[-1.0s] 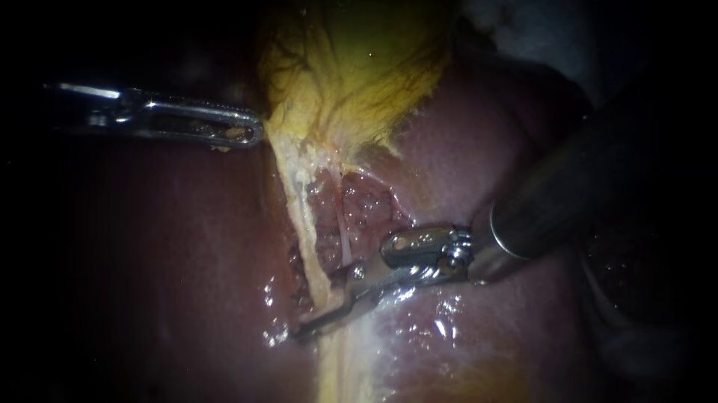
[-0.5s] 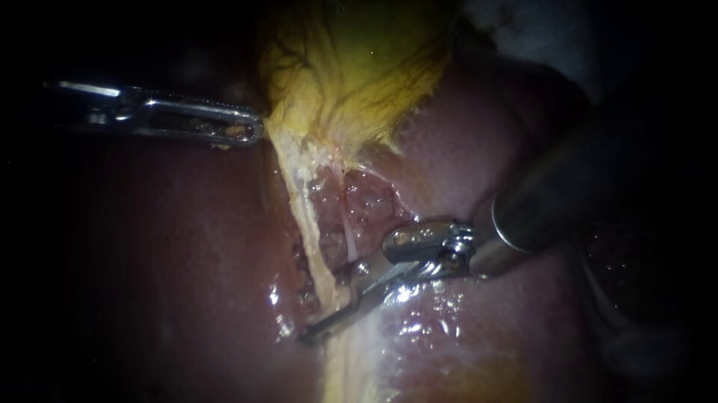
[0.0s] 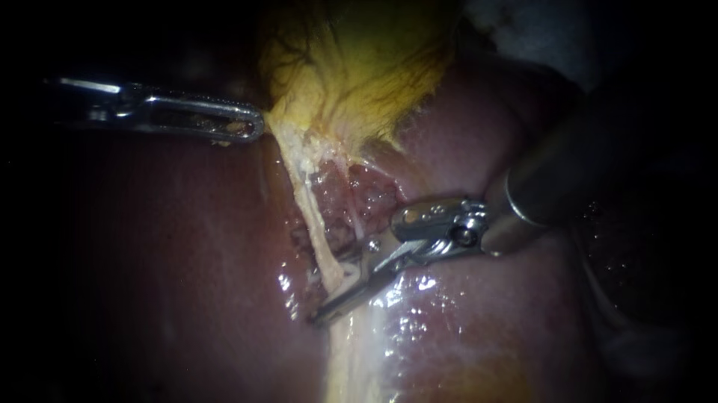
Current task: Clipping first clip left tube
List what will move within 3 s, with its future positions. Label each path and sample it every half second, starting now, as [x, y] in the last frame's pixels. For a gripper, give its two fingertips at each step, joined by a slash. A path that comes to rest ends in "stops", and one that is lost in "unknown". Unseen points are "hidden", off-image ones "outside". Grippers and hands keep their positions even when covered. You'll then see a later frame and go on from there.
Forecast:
white surgical clip: [335, 287] [344, 278] [334, 287] [306, 306] [311, 315] stops
thick cream-colored duct: [322, 246] [325, 246] [316, 249] [305, 253] stops
right gripper: [313, 324]/[309, 294] [325, 316]/[312, 274] [325, 330]/[298, 283] [298, 349]/[269, 303] [297, 358]/[273, 312] [292, 354]/[274, 320] [286, 349]/[274, 328]

